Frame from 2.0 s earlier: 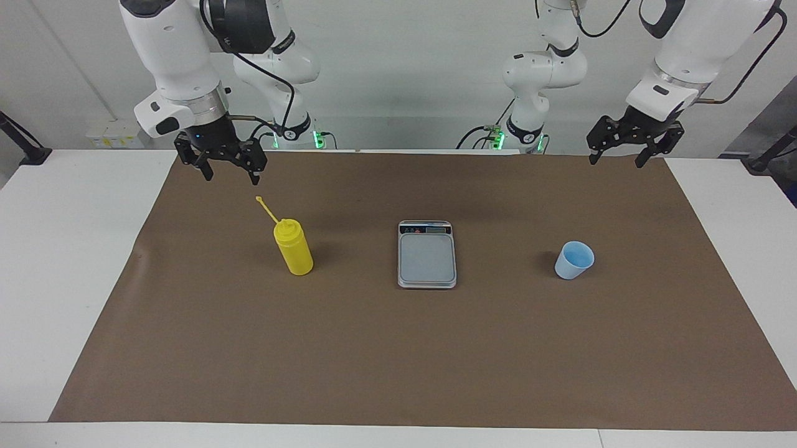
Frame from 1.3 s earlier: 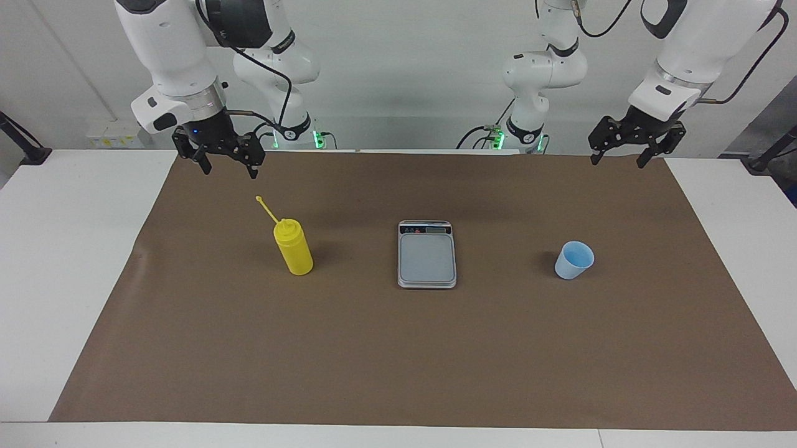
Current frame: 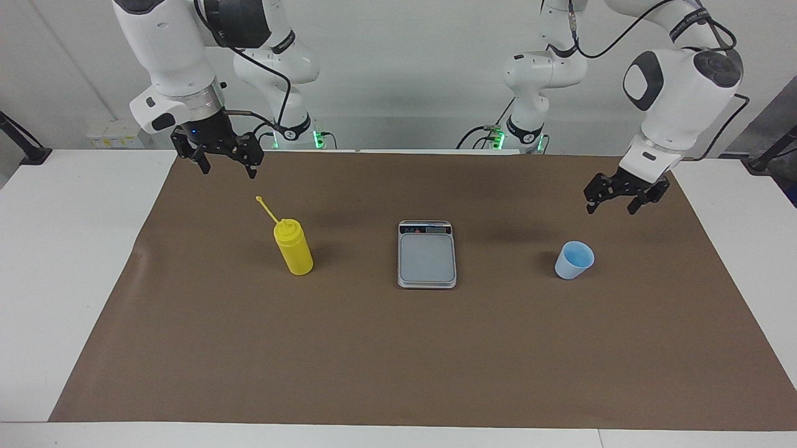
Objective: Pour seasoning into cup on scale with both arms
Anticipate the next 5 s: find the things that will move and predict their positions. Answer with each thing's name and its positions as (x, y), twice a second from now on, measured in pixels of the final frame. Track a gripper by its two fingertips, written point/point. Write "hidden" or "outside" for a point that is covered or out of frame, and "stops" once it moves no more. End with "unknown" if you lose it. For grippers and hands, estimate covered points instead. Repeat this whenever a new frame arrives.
light blue cup: (574, 260) (574, 260) (574, 260) (574, 260) (574, 260) (572, 260) (557, 246) (483, 232) (440, 223) (426, 235) (424, 243)
robot's left gripper: (593, 210)/(632, 209) (580, 237)/(615, 236) (585, 246)/(618, 243) (584, 257)/(615, 252) (581, 260)/(596, 256) (583, 260)/(584, 259) (573, 246)/(574, 246) (497, 232)/(499, 231) (450, 222)/(452, 222) (439, 235)/(440, 235) (436, 243)/(437, 243)

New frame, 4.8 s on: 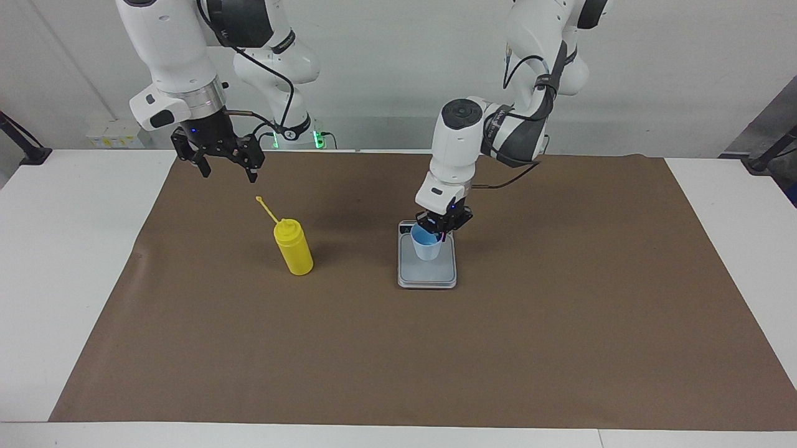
yellow squeeze bottle: (293, 245) (293, 245) (293, 245) (293, 245) (293, 245) (293, 245) (293, 245) (293, 245) (293, 245) (292, 247) (312, 255)
robot's left gripper: (439, 241)/(441, 241) (432, 243)/(433, 243) (429, 245)/(436, 244) (451, 242)/(486, 236) (527, 227)/(567, 224) (572, 203)/(615, 204) (583, 196)/(626, 198) (609, 189)/(652, 191) (616, 173)/(661, 175) (615, 173)/(659, 173) (606, 171)/(650, 172)
robot's right gripper: (209, 174)/(252, 179) (210, 173)/(253, 178) (212, 173)/(255, 178) (212, 173)/(255, 178) (215, 184)/(249, 197) (210, 228)/(231, 247) (234, 246)/(247, 271) (260, 251)/(265, 279) (282, 236)/(288, 264) (304, 240)/(310, 260) (310, 252)/(313, 272)

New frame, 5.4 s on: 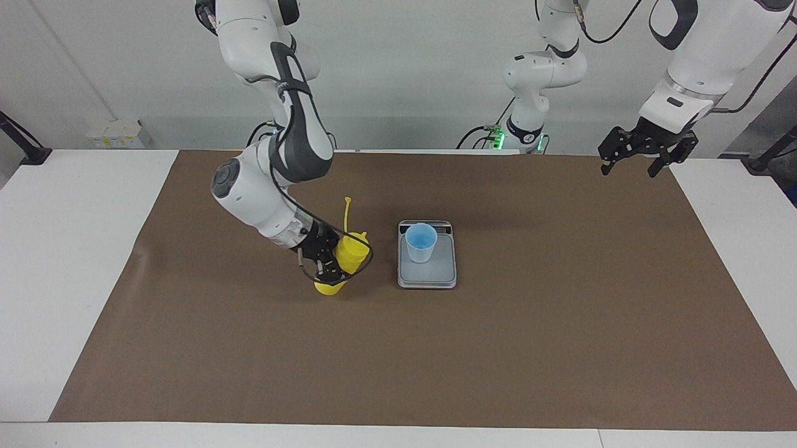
yellow squeeze bottle: (342, 263) (365, 264) (370, 268) (369, 270) (376, 268) (386, 265) (386, 264) (372, 266) (362, 267) (349, 268) (325, 262)
robot's right gripper: (347, 260)/(348, 278) (365, 262)/(370, 279) (364, 270)/(376, 283) (361, 273)/(378, 284) (365, 270)/(386, 279) (383, 266)/(405, 273) (380, 269)/(403, 276) (367, 267)/(384, 276) (353, 271)/(361, 284) (358, 267)/(356, 284) (331, 263)/(324, 283)

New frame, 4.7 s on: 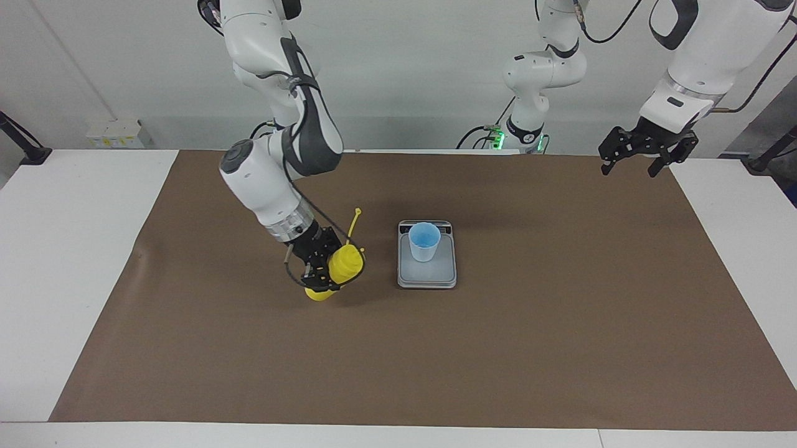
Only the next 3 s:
yellow squeeze bottle: (335, 270) (316, 254) stops
robot's right gripper: (343, 270)/(337, 289) (326, 252)/(321, 272) (326, 236)/(320, 261) (311, 230)/(306, 259) (272, 220)/(285, 240) (240, 210)/(272, 219) (218, 189)/(256, 193)

